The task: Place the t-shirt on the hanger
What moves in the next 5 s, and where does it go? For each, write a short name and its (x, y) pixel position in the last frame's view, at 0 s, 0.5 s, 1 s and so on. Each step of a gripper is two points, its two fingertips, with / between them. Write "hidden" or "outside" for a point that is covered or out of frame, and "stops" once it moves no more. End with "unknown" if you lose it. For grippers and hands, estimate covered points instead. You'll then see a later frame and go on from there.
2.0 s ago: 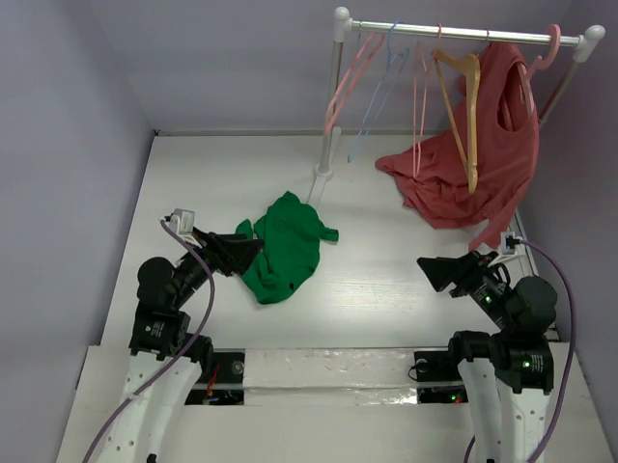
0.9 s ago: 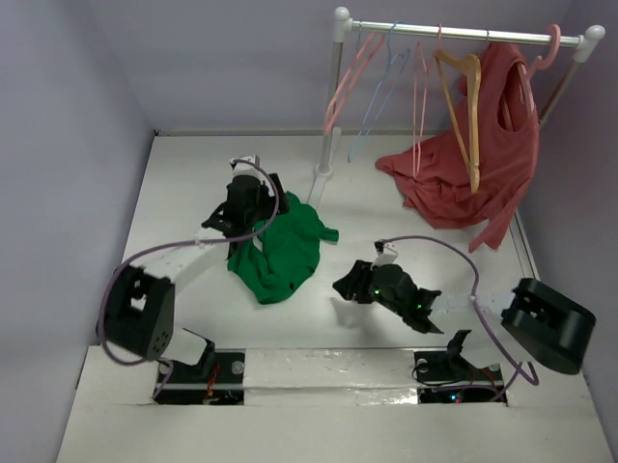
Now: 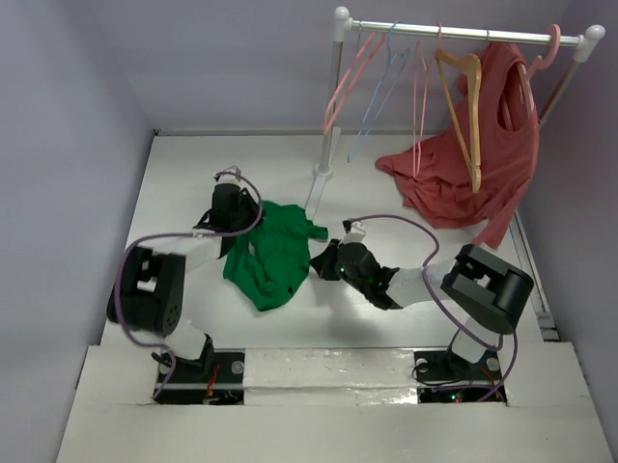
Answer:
green t-shirt: (271, 252) (263, 250) (251, 247) (261, 259) (271, 270) (271, 267) (271, 266) (272, 266) (274, 266) stops
robot's left gripper: (263, 212)/(265, 211) (253, 207)/(255, 206) (240, 203)/(241, 202) (226, 201)/(236, 196) (304, 241)/(314, 242) (317, 254)/(329, 257) (326, 246)/(331, 247) (321, 241)/(323, 242) (320, 243)/(330, 246) (330, 242)/(338, 245) (328, 240)/(330, 240)
robot's right gripper: (311, 261)/(311, 261) (286, 261)/(302, 260) (295, 256)/(295, 256) (312, 234)/(312, 234) (338, 241)/(338, 241) (339, 238)/(339, 238) (342, 240)/(342, 240) (346, 237)/(346, 237) (354, 237)/(354, 237) (354, 237)/(354, 237) (360, 238)/(360, 238)

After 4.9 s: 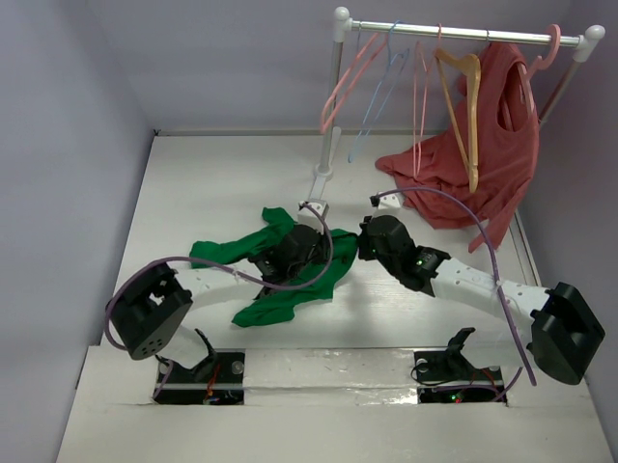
green t-shirt: (277, 266) (278, 268) (278, 268) (278, 268) (279, 268) (279, 268) (279, 268) (280, 267) (284, 262) (288, 256) (286, 255)
wooden hanger: (463, 112) (464, 111) (464, 111) (463, 111) (467, 112) (472, 108) (466, 134) (428, 215) (397, 250) (391, 261) (377, 264)
robot's left gripper: (329, 240)/(330, 241) (327, 236)/(329, 237) (330, 238)/(332, 238) (327, 240)/(329, 240) (331, 242)/(332, 242) (331, 242)/(333, 242) (330, 242)/(332, 243) (324, 233)/(326, 233) (310, 212)/(311, 212) (310, 196)/(311, 196) (308, 208)/(310, 208)
robot's right gripper: (358, 238)/(358, 238) (363, 244)/(374, 243) (385, 188)/(385, 188) (470, 94)/(504, 102) (462, 118)/(468, 118) (469, 112)/(472, 112) (468, 136)/(470, 136) (436, 220)/(438, 221) (398, 262)/(400, 262) (394, 277)/(395, 277) (375, 278)/(376, 278)

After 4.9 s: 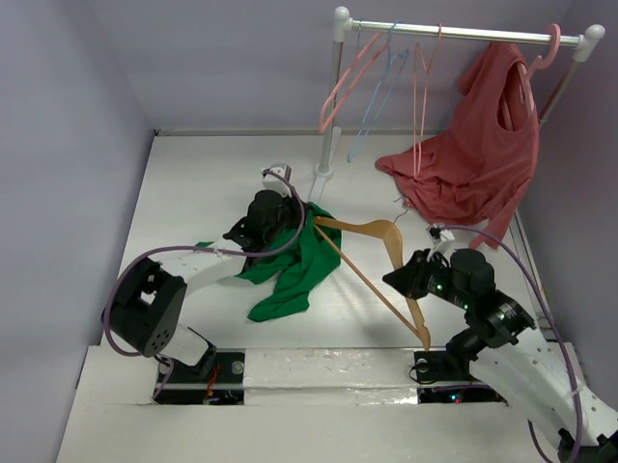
green t-shirt: (287, 256) (285, 253) (283, 250) (279, 244) (270, 231) (265, 223) (264, 224) (265, 224) (272, 228) (278, 229) (280, 228)
wooden hanger: (380, 265) (361, 260) (343, 255) (321, 240) (289, 218) (284, 210) (290, 212) (292, 210) (293, 204) (295, 199) (300, 200)
robot's left gripper: (308, 205)/(309, 206) (309, 209)/(310, 209) (282, 190)/(284, 190) (293, 200)/(295, 200) (297, 214)/(298, 214) (265, 202)/(284, 203) (249, 166)/(271, 160) (272, 163)/(273, 163) (307, 189)/(309, 190) (280, 175)/(301, 177) (252, 146)/(274, 140)
robot's right gripper: (381, 279)/(382, 278) (349, 278)/(350, 277) (350, 272)/(352, 272) (326, 260)/(328, 259) (294, 230)/(295, 229) (292, 228)/(294, 227) (299, 232)/(301, 231) (300, 232)/(301, 231) (298, 222)/(299, 221) (302, 220)/(304, 219) (305, 221)/(307, 220)

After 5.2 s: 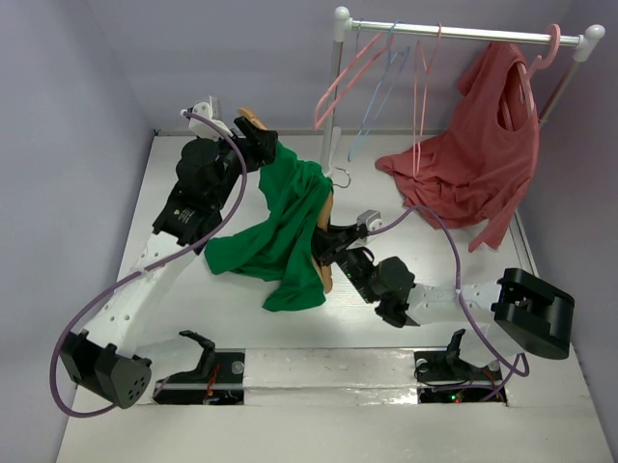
green t-shirt: (280, 228) (280, 232) (277, 241) (276, 245) (276, 248) (271, 246) (272, 247) (271, 246) (269, 240) (267, 237) (264, 229)
wooden hanger: (299, 201) (298, 201) (285, 202) (278, 200) (276, 201) (267, 198) (265, 200) (265, 198) (272, 180) (265, 174) (270, 171)
robot's left gripper: (253, 138)/(275, 133) (263, 135)/(281, 130) (272, 159)/(289, 153) (272, 163)/(281, 158) (272, 170)/(276, 166) (270, 179)/(272, 177) (267, 181)/(268, 180) (267, 182)/(267, 180) (269, 152)/(270, 150) (259, 137)/(259, 135) (260, 129)/(260, 127)
robot's right gripper: (304, 223)/(306, 222) (304, 224)/(305, 223) (291, 223)/(293, 222) (285, 227)/(287, 226) (288, 235)/(290, 234) (304, 243)/(307, 241) (309, 262)/(320, 255) (298, 255)/(298, 255) (302, 281)/(302, 281) (301, 287)/(301, 287) (294, 294)/(294, 294)

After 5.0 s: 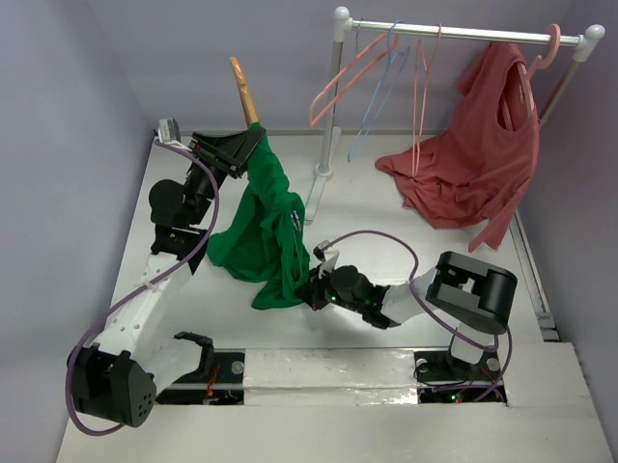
green t-shirt: (264, 227) (271, 256) (273, 263) (278, 271) (280, 273) (285, 273) (285, 273) (284, 272) (282, 266) (272, 258) (263, 219)
wooden hanger: (270, 168) (267, 212) (263, 223) (261, 230) (262, 231) (273, 235) (276, 234) (275, 235) (275, 235) (270, 229) (268, 195)
robot's left gripper: (261, 129)/(261, 126) (257, 177)/(256, 175) (246, 187)/(246, 184) (243, 192)/(243, 189) (242, 195)/(242, 192) (242, 213)/(253, 203) (247, 217)/(260, 210) (257, 205)/(259, 204) (241, 181)/(242, 181) (206, 146)/(207, 145) (178, 120)/(182, 117)
robot's right gripper: (295, 295)/(295, 295) (314, 302)/(328, 291) (303, 269)/(319, 254) (273, 260)/(289, 244) (271, 236)/(271, 236) (287, 223)/(287, 223) (289, 223)/(289, 223) (288, 225)/(288, 225) (293, 226)/(293, 226) (306, 233)/(306, 233) (322, 192)/(322, 192)

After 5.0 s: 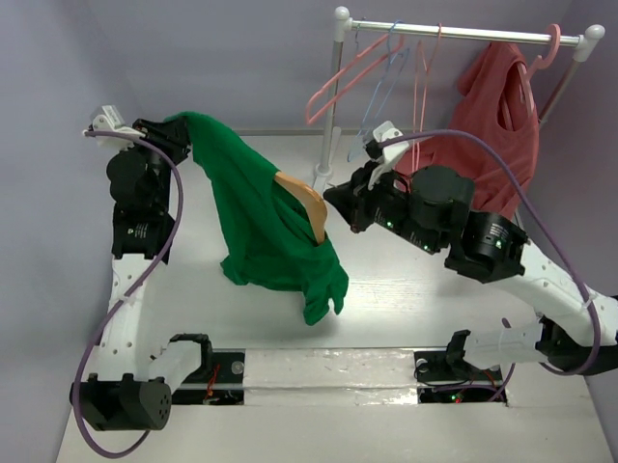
green t-shirt: (263, 219) (275, 239) (282, 249) (285, 253) (281, 253) (275, 250) (274, 247) (270, 240) stops
wooden hanger: (268, 195) (273, 211) (277, 221) (281, 226) (276, 225) (270, 222) (270, 219) stops
robot's left gripper: (178, 120)/(182, 117) (246, 190)/(268, 187) (273, 215)/(284, 204) (285, 213)/(290, 200) (286, 211)/(293, 197) (289, 204)/(291, 197) (290, 204)/(291, 198) stops
robot's right gripper: (322, 192)/(322, 192) (298, 200)/(298, 200) (296, 197)/(296, 197) (296, 210)/(296, 210) (295, 205)/(295, 205) (293, 207)/(293, 207) (293, 226)/(312, 210) (298, 244)/(312, 232) (295, 229)/(301, 225) (293, 226)/(298, 222) (292, 229)/(293, 228)

